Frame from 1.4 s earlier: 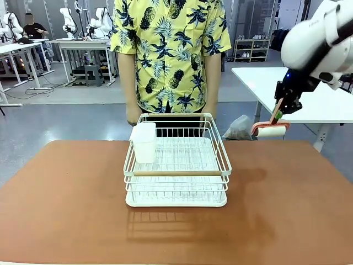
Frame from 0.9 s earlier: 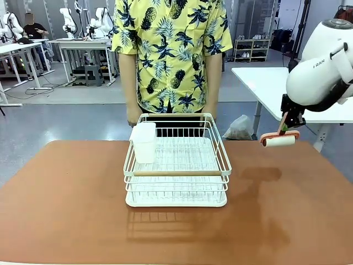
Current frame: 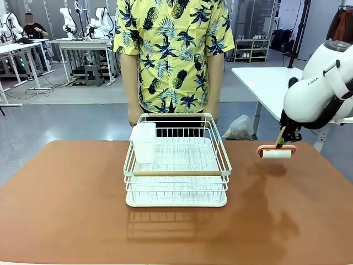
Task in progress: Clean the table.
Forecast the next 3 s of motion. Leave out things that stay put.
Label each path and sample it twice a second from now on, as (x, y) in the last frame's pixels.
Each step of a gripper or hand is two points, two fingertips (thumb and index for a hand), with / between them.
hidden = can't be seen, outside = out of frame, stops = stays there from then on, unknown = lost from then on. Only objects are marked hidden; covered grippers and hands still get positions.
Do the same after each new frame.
pink lint roller: (277, 149) (274, 154) (274, 159) (274, 164) (274, 167) stops
hand on the right: (203, 122)/(207, 128) (203, 122)/(207, 128) (202, 122)/(206, 127) (202, 122)/(205, 127) (201, 121)/(204, 127) (196, 123)/(200, 128) (192, 123)/(195, 129)
robot's right gripper: (270, 139)/(269, 135) (267, 145)/(267, 140) (266, 150)/(265, 138) (268, 154)/(265, 138) (277, 156)/(271, 137) stops

